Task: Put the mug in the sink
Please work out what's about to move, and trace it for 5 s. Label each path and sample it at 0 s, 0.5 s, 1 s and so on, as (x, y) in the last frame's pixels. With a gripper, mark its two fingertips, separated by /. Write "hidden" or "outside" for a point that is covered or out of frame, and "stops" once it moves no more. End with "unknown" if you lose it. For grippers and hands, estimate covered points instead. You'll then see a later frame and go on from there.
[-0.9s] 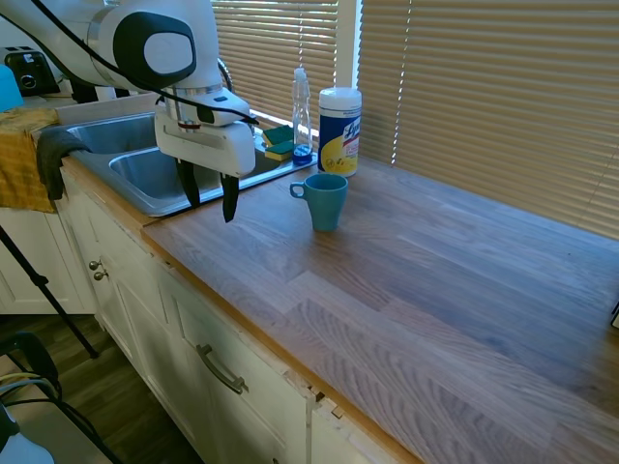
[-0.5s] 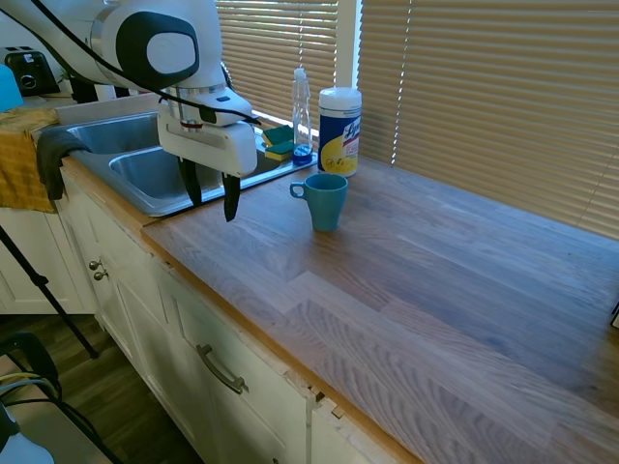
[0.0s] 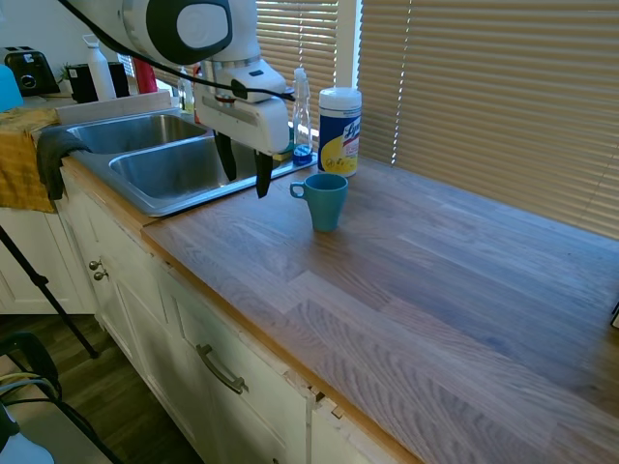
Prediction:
teal mug: (323, 200) (323, 200) (323, 200) (323, 200) (323, 200) (323, 200) (317, 193) (266, 159) (222, 132) (199, 125) (205, 146)
gripper: (269, 190)/(242, 174) (318, 185)/(294, 165) (347, 200)/(328, 179) (349, 221)/(332, 200) (345, 220)/(333, 205) (341, 216)/(335, 209) (337, 209)/(336, 209) (300, 171)/(300, 171) (244, 144)/(244, 144) (214, 131)/(213, 131) (219, 161)/(218, 160)

